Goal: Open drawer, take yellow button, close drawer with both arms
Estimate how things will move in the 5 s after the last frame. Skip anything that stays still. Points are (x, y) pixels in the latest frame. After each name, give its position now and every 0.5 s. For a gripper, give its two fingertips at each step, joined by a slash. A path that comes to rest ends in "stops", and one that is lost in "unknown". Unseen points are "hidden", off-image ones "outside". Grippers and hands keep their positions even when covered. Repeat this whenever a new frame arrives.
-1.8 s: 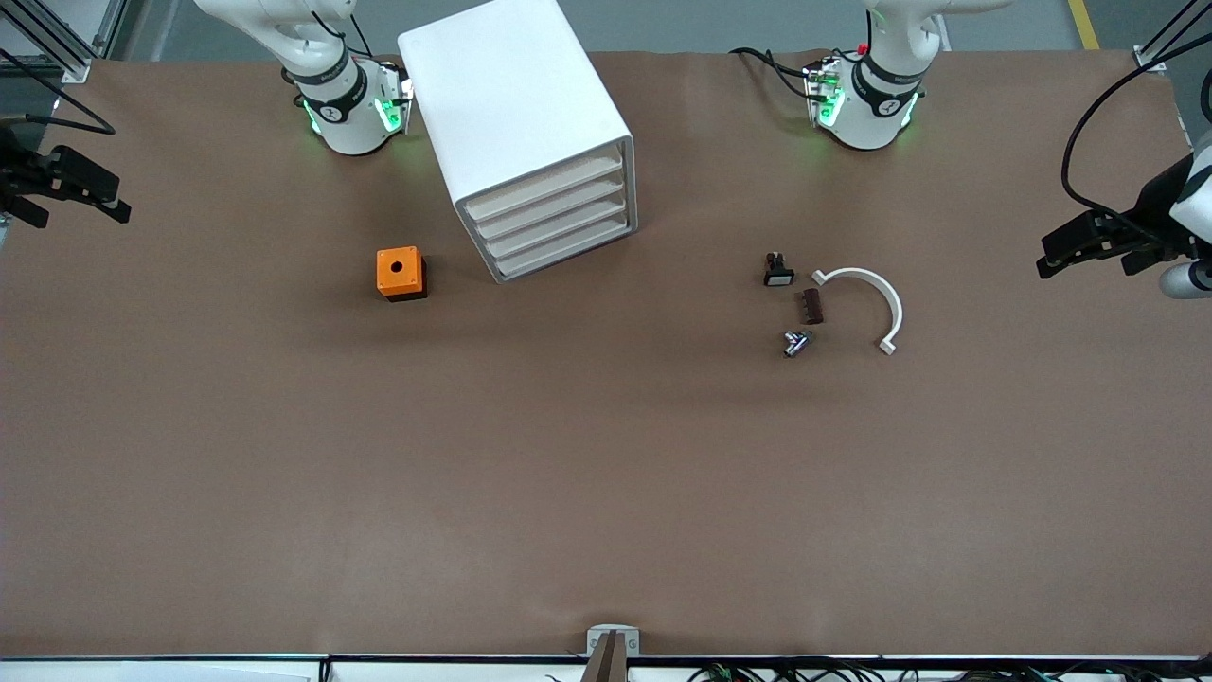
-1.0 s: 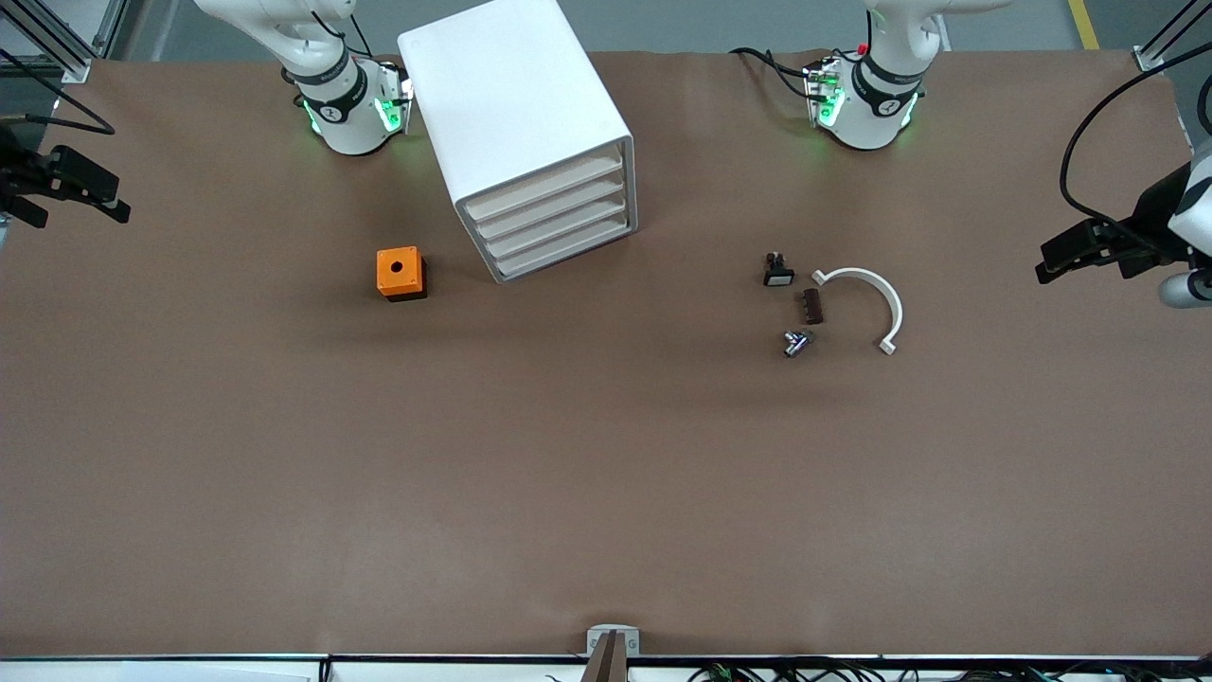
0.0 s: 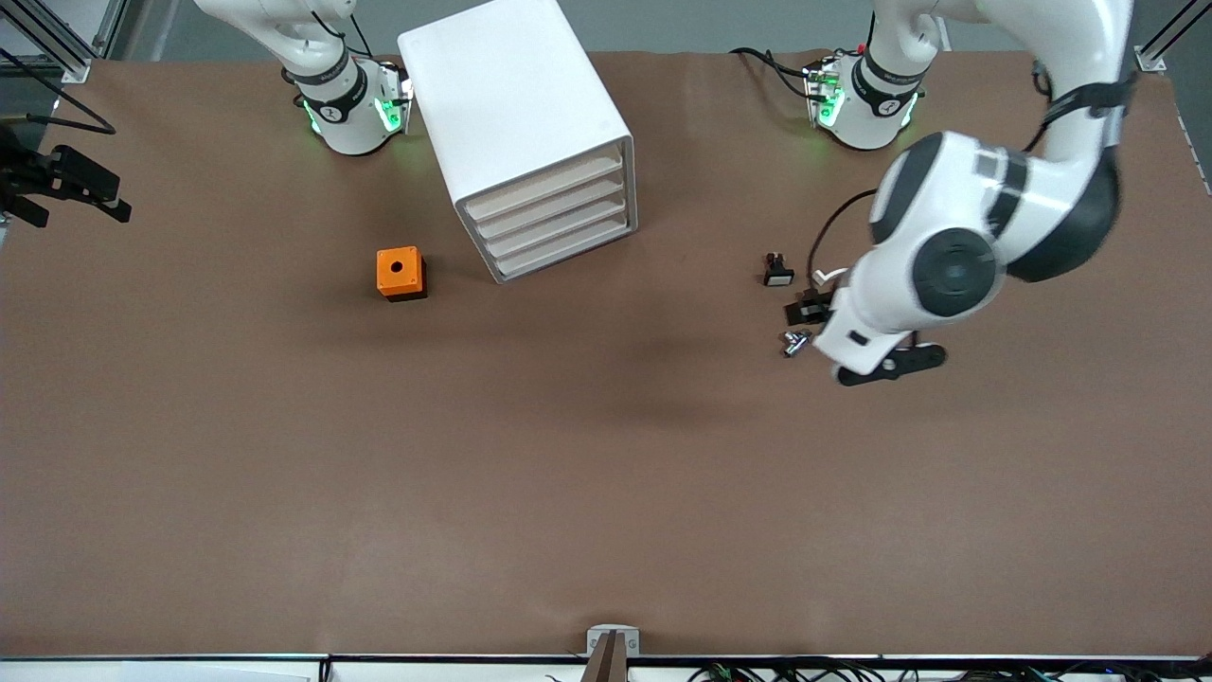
white cabinet drawer: (521, 125) (521, 125) (521, 125) (521, 125) (521, 125) (521, 125) (521, 125) (523, 129) (526, 137) (538, 163) (553, 195)
robot's left gripper: (803, 314)/(864, 299) (683, 306)/(730, 273) (630, 289)/(657, 238) (623, 249)/(634, 204) (616, 216)/(619, 185) (605, 195)/(606, 175) (593, 175)/(594, 157) (589, 158)/(589, 152) (590, 159)/(590, 156) (615, 204)/(616, 201) (636, 234)/(636, 231)
robot's right gripper: (50, 220)/(126, 216) (50, 220)/(127, 215) (51, 220)/(128, 215) (54, 219)/(130, 214) (57, 217)/(133, 211) (54, 216)/(130, 210) (49, 219)/(126, 213) (56, 234)/(132, 224) (76, 282)/(148, 275) (69, 284)/(143, 277) (115, 270)/(178, 277)

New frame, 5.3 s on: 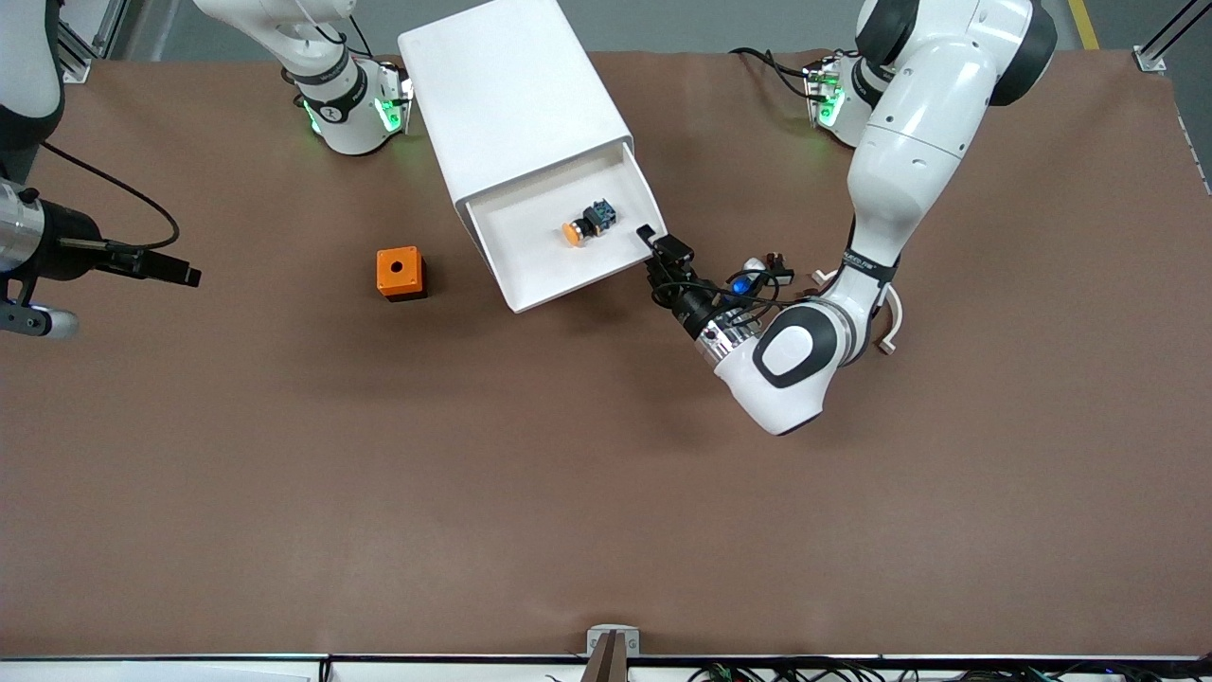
robot's left gripper: (637, 243)/(640, 228) (634, 282)/(662, 237) (650, 341)/(684, 293) (676, 386)/(715, 345) (685, 401)/(731, 365) (695, 407)/(743, 372) stops
robot's right gripper: (136, 266)/(196, 278) (178, 258)/(238, 275) (220, 228)/(280, 249) (301, 194)/(358, 223) (419, 176)/(472, 209) (495, 172)/(543, 208) (536, 181)/(579, 219) (564, 194)/(603, 232) (571, 203)/(608, 239) stops

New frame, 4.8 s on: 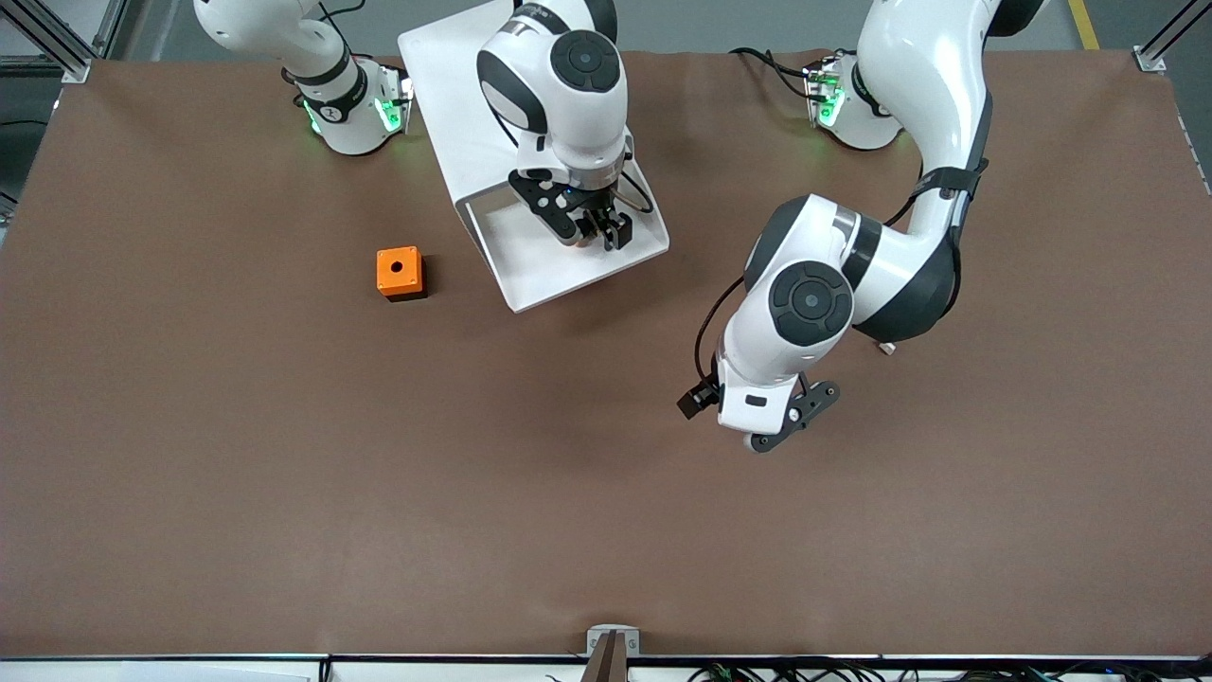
white cabinet drawer: (562, 216) (562, 216) (562, 216) (562, 216) (562, 216) (562, 216) (562, 216) (562, 216) (562, 216) (561, 214) (546, 188)
yellow push button with black body: (589, 224) (589, 224) (589, 224) (589, 224) (590, 230) (577, 242) (498, 285) (390, 338) (292, 366) (242, 388) (232, 402)
robot's left gripper: (695, 405)/(743, 370) (695, 404)/(743, 370) (695, 404)/(743, 370) (695, 404)/(743, 370) (695, 404)/(743, 370) (695, 404)/(743, 370) (676, 392)/(726, 360) (619, 348)/(672, 324) (588, 320)/(641, 301) (570, 301)/(623, 284) (548, 274)/(602, 260)
robot's right gripper: (575, 208)/(610, 244) (579, 211)/(610, 242) (582, 215)/(608, 241) (583, 220)/(605, 242) (586, 224)/(602, 240) (582, 235)/(598, 252) (515, 273)/(534, 288) (390, 330)/(414, 341) (288, 359)/(313, 365) (240, 383)/(264, 386) (231, 400)/(254, 403)

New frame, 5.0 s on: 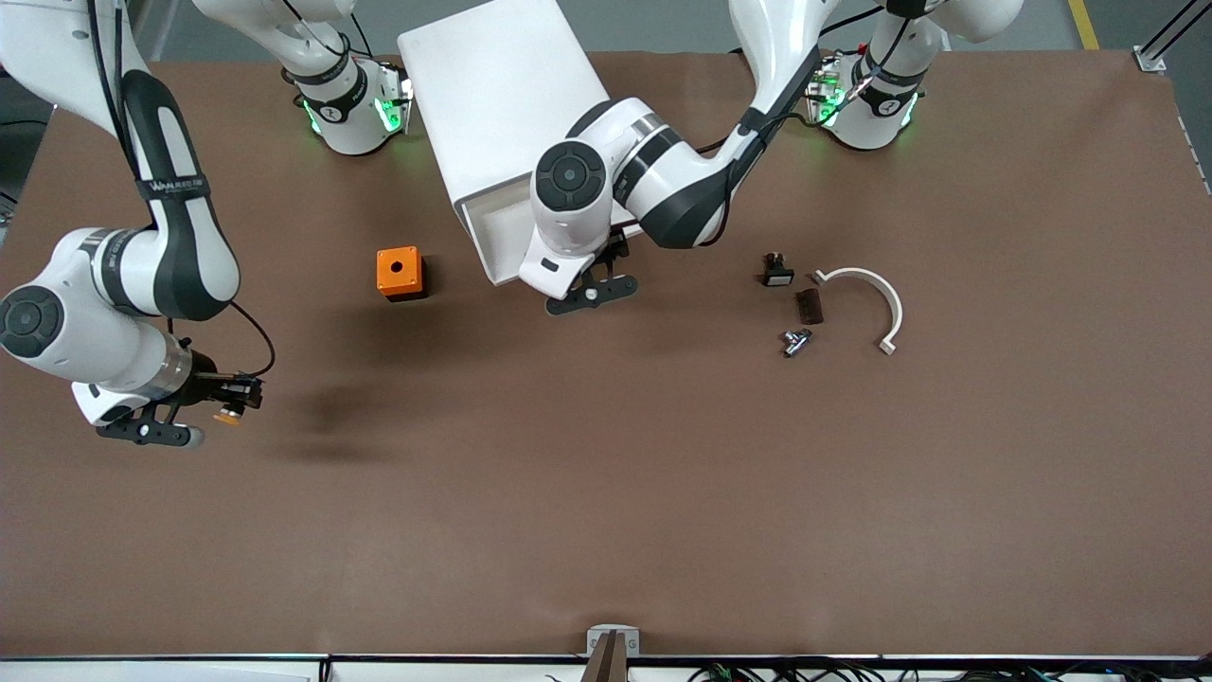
white cabinet drawer: (547, 191) (527, 139) (521, 125) stops
yellow push button with black body: (233, 402) (222, 411) (225, 419) (229, 421) (239, 423) stops
robot's left gripper: (550, 276)/(603, 262) (525, 234)/(577, 222) (518, 222)/(568, 208) (513, 213)/(562, 198) (513, 214)/(562, 198) (538, 259)/(588, 237) (597, 304)/(647, 275) (665, 321)/(717, 290) (841, 261)/(906, 247) (954, 229)/(1024, 223) (997, 232)/(1064, 229)
robot's right gripper: (232, 399)/(255, 402) (218, 410)/(240, 412) (222, 422)/(243, 423) (226, 423)/(248, 423) (225, 423)/(250, 422) (209, 421)/(259, 421) (209, 421)/(259, 421) (214, 419)/(264, 418) (169, 393)/(226, 391) (110, 373)/(174, 371) (69, 316)/(139, 313)

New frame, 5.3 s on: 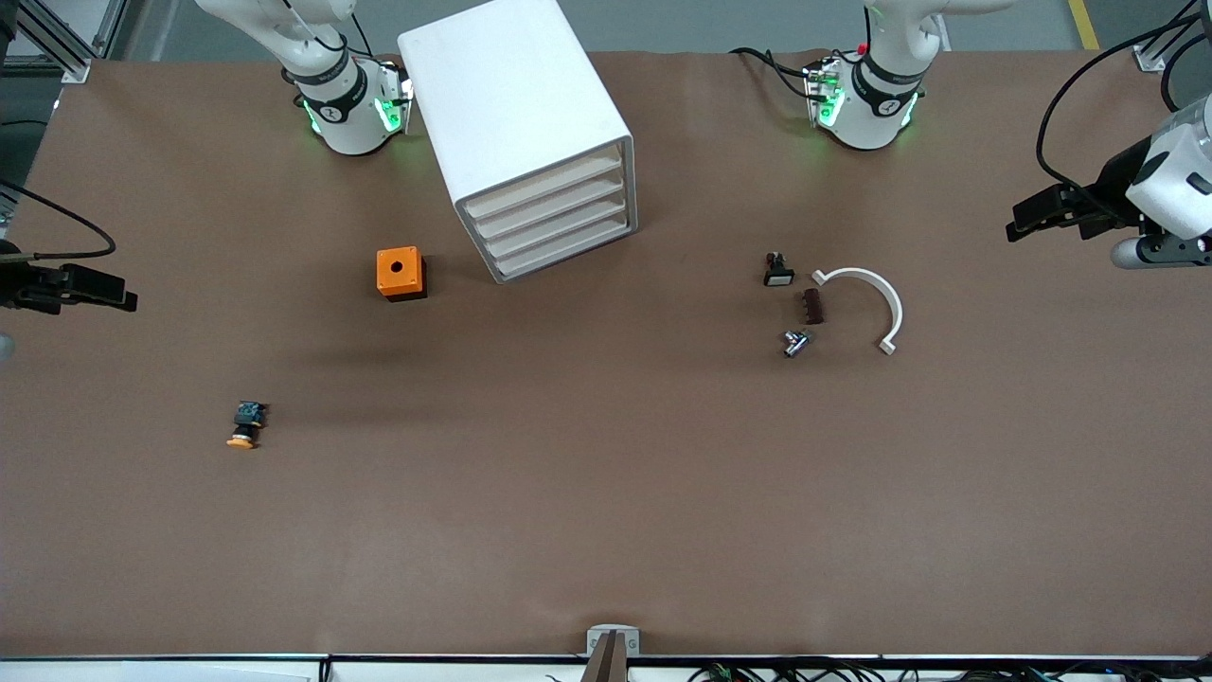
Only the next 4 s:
robot's left gripper: (1010, 235)/(1077, 233) (1022, 228)/(1095, 227) (1019, 243)/(1097, 245) (1026, 298)/(1104, 299) (1028, 272)/(1107, 273) stops
robot's right gripper: (62, 306)/(132, 303) (63, 308)/(134, 304) (54, 307)/(127, 303) (36, 278)/(112, 273) (17, 247)/(97, 242) (35, 225)/(112, 220) (49, 216)/(125, 211) (58, 212)/(133, 211) (49, 216)/(125, 216)

